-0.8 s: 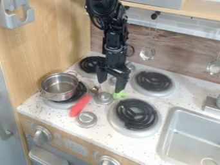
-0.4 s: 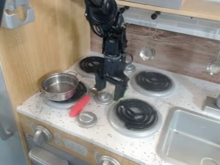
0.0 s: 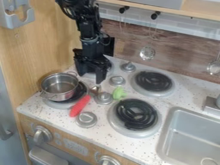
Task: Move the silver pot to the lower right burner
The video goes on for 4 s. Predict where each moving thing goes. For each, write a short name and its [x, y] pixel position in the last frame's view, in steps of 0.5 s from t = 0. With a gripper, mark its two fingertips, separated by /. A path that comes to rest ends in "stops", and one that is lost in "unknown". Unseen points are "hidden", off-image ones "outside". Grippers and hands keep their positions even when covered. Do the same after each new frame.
silver pot: [59, 87] [59, 87] [59, 88] [57, 88] [83, 91] [116, 96] [129, 105] [134, 109] [136, 110]
black robot gripper: [81, 76]/[98, 84] [67, 77]/[85, 83] [65, 88]/[79, 95] [67, 95]/[73, 99] [96, 101]/[99, 104] [131, 108]/[134, 111] [141, 118]/[144, 122] [141, 120]/[149, 128] [133, 99]/[154, 111]

